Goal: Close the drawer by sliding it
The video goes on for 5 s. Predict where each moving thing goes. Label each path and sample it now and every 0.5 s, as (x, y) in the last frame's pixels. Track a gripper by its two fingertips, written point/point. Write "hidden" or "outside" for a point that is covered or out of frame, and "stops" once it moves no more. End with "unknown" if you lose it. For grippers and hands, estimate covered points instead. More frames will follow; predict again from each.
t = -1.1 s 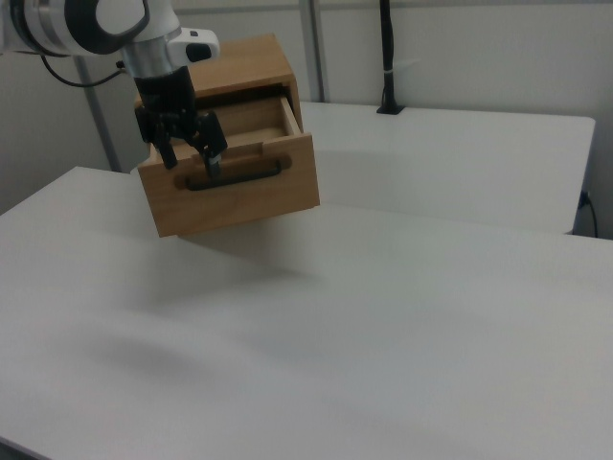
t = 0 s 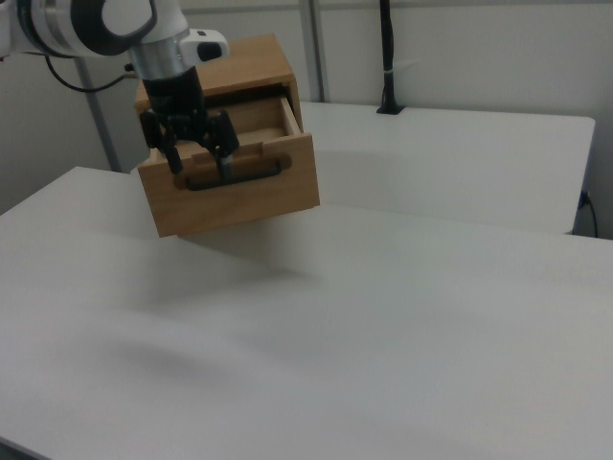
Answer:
wooden drawer with black handle: (229, 169) (229, 169) (229, 169) (228, 164) (227, 156) (225, 149) (225, 140) (224, 132) (223, 128) stops
gripper: (227, 176)/(182, 173) (259, 196)/(208, 199) (251, 216)/(234, 216) (243, 214)/(243, 214) (245, 202)/(245, 202) (236, 173)/(235, 173) (234, 160)/(234, 160) (223, 139)/(223, 139) (224, 130)/(223, 130) (230, 126)/(229, 126) (223, 146)/(222, 146)

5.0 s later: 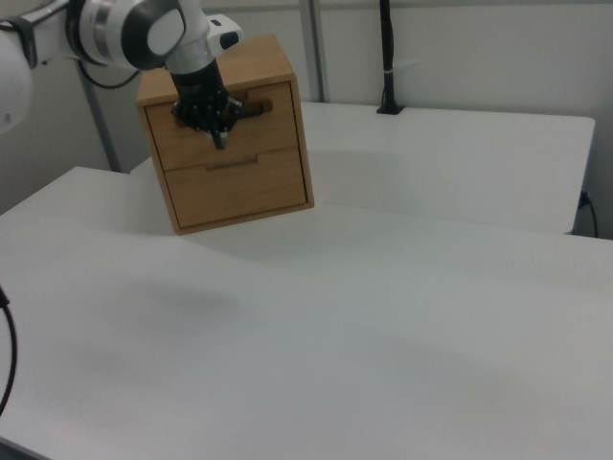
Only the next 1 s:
gripper: (222, 147)/(221, 147) (177, 165)/(176, 164) (180, 184)/(176, 183)

